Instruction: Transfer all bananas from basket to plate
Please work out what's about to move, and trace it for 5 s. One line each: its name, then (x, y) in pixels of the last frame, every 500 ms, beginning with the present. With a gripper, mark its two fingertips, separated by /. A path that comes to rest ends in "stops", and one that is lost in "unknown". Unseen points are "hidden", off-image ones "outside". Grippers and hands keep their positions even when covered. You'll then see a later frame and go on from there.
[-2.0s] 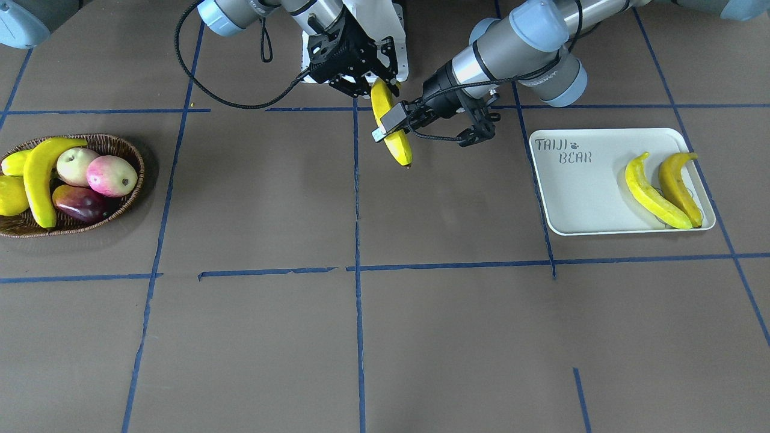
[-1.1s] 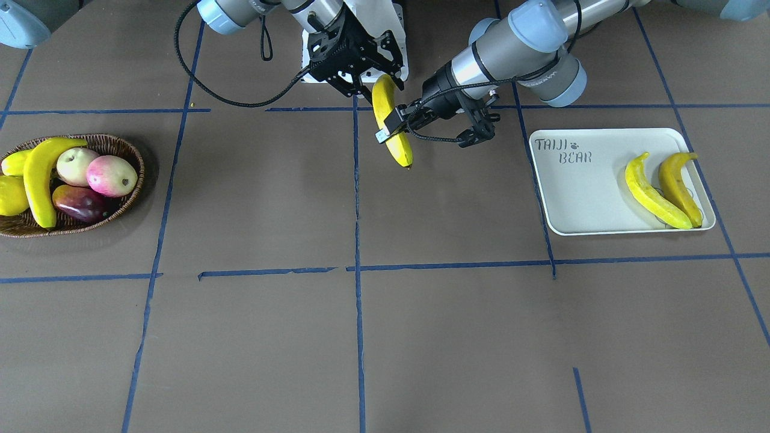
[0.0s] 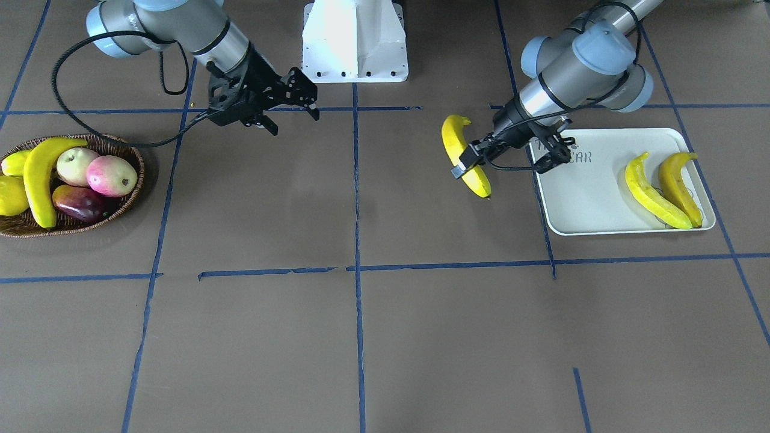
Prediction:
yellow banana: (463, 158) (535, 172) (594, 182) (628, 191) (633, 197) stops
robot's left gripper: (463, 173)/(455, 175) (570, 191)/(562, 195) (616, 196)/(608, 201) (637, 204)/(629, 210) (671, 198)/(649, 209) (648, 180)/(620, 185) (604, 166)/(573, 166) (605, 155)/(569, 152) (631, 152)/(590, 148) stops
robot's right gripper: (316, 117)/(278, 132) (211, 146)/(171, 161) (128, 152)/(85, 169) (117, 153)/(74, 171) (107, 152)/(63, 169) (52, 145)/(4, 162) (0, 132)/outside outside (16, 142)/outside (44, 158)/(2, 159) (52, 165)/(13, 164)

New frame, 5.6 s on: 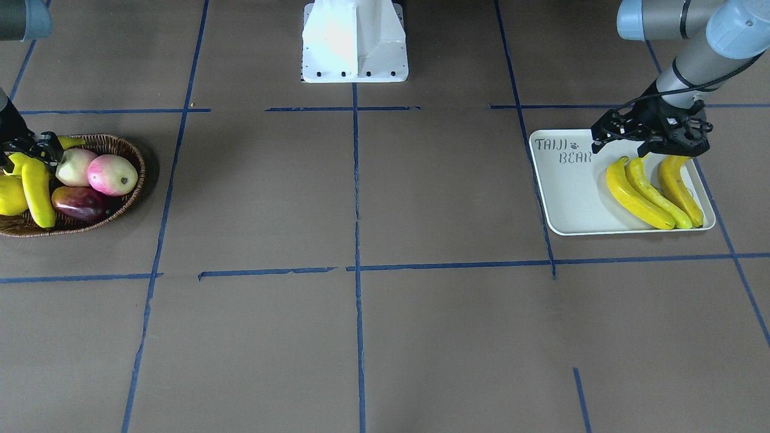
yellow banana: (40, 178) (39, 177) (39, 176) (29, 161) (77, 157) (158, 161) (229, 156) (295, 147) (353, 139) (372, 136) (375, 130)
robot's left gripper: (637, 154)/(595, 150) (637, 154)/(594, 150) (637, 154)/(594, 150) (636, 154)/(594, 150) (626, 155)/(585, 152) (588, 153)/(550, 157) (518, 143)/(484, 155) (479, 137)/(448, 154) (442, 131)/(414, 154) (420, 129)/(394, 155) (414, 131)/(388, 157)
robot's right gripper: (57, 171)/(17, 170) (55, 173)/(20, 172) (54, 173)/(26, 173) (39, 157)/(13, 157) (73, 153)/(48, 156) (164, 161)/(143, 170) (244, 152)/(224, 163) (311, 142)/(292, 154) (349, 139)/(332, 150) (370, 136)/(352, 147) (376, 131)/(358, 142)

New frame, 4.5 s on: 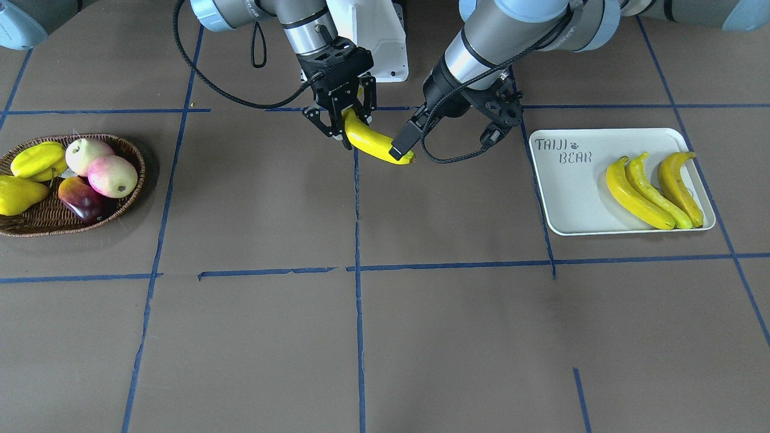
yellow banana: (372, 136) (375, 131) (377, 129) (377, 129) (378, 129) (377, 129) (438, 141) (500, 153) (562, 165) (580, 173) (593, 182)
robot's left gripper: (421, 129)/(395, 155) (415, 131)/(389, 157) (410, 134)/(386, 157) (402, 143)/(391, 154) (402, 143)/(391, 154) (404, 144)/(393, 154) (425, 152)/(415, 162) (502, 173)/(492, 183) (581, 179)/(570, 188) (614, 182)/(601, 189) (631, 196)/(617, 203)
robot's right gripper: (369, 137)/(351, 148) (376, 131)/(358, 143) (377, 130)/(359, 141) (376, 130)/(359, 142) (379, 128)/(360, 140) (388, 110)/(351, 136) (370, 107)/(333, 135) (305, 127)/(262, 149) (238, 146)/(194, 168) (198, 151)/(154, 175) (193, 150)/(149, 174)

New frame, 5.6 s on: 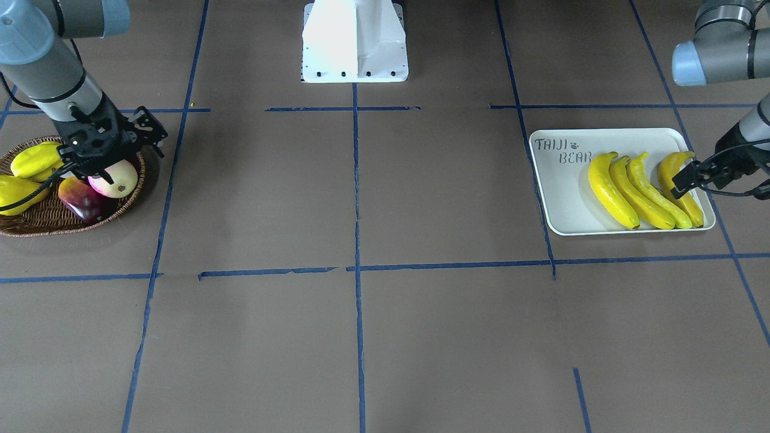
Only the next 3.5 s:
robot's left gripper: (714, 187)/(675, 196) outside/(764, 164) outside outside outside outside outside outside
robot's right gripper: (159, 155)/(114, 180) (48, 159)/outside outside outside stops

